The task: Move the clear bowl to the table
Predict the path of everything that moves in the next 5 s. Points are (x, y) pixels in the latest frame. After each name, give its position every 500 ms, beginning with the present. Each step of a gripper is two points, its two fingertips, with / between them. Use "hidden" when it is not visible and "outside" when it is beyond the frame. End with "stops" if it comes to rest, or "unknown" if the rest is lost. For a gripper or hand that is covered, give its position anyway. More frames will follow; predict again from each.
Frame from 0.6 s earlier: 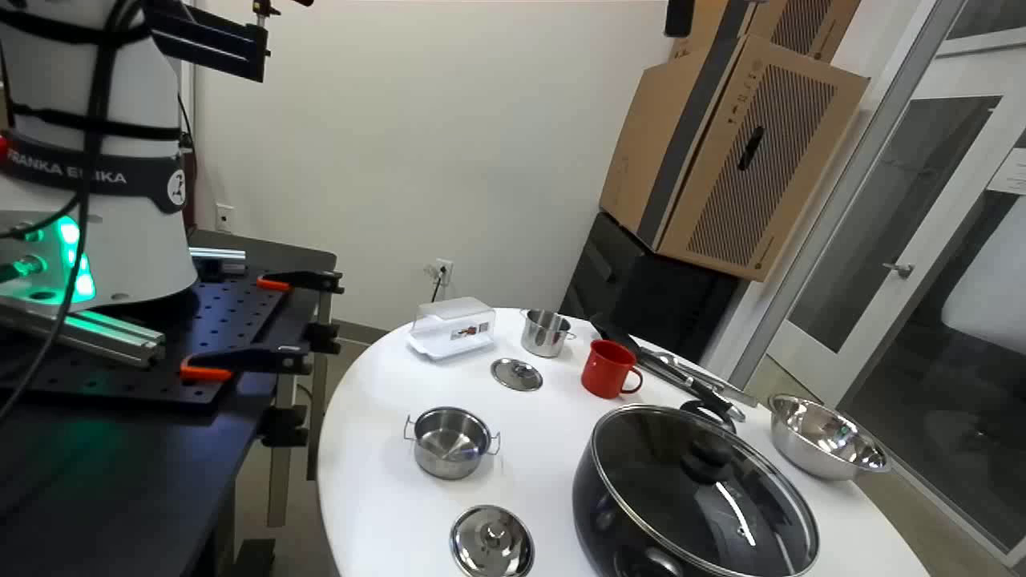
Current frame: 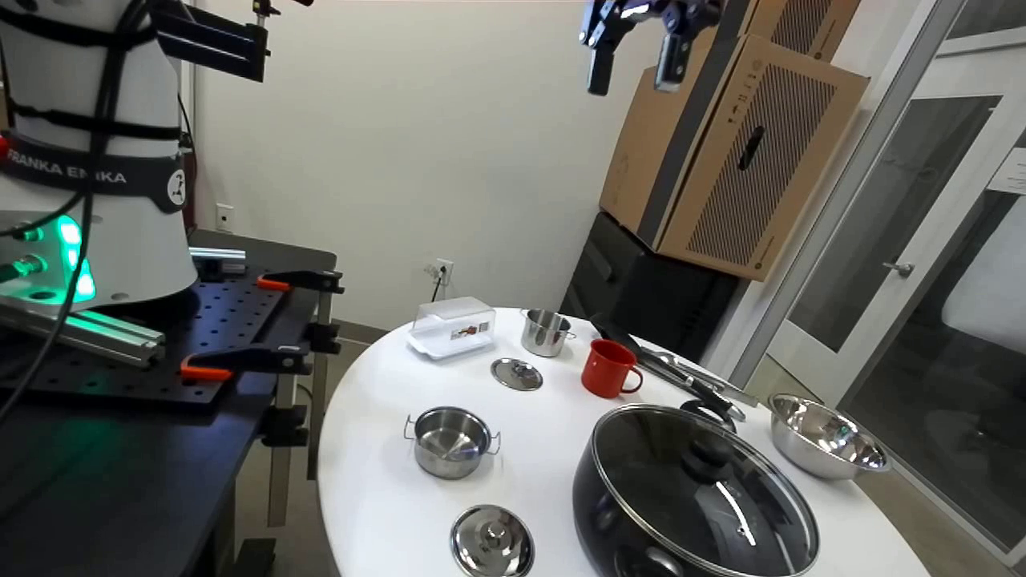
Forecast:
gripper: (668, 92)/(602, 98) (537, 172)/(485, 159) (494, 194)/(439, 180) (486, 205)/(432, 189) (467, 255)/(418, 236) (466, 274)/(422, 259) (473, 284)/(431, 269) (471, 297)/(432, 279) (472, 311)/(434, 292) (476, 316)/(439, 297) (478, 316)/(442, 297)

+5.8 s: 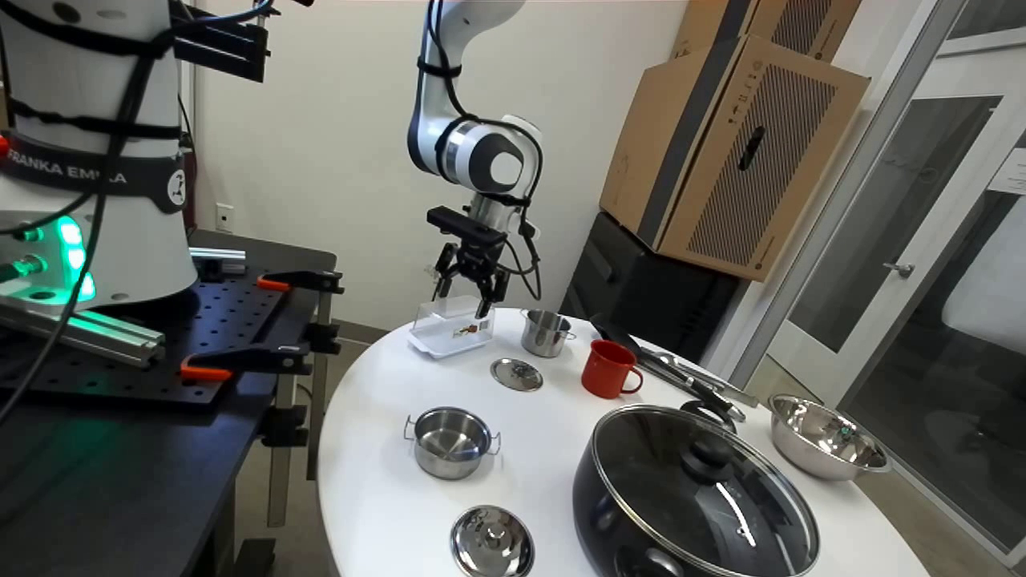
clear plastic container cover: (454, 325) (454, 325) (454, 325) (450, 321) (447, 316) (474, 304) (517, 327) (537, 355) (546, 382) (548, 395) (548, 403)
gripper: (480, 317)/(445, 298) (477, 318)/(443, 299) (473, 325)/(440, 305) (470, 326)/(440, 308) (463, 317)/(433, 297) (487, 312)/(458, 290) (527, 338)/(500, 312) (551, 363)/(525, 335) (558, 389)/(534, 360) (557, 408)/(536, 378) (559, 411)/(537, 379)

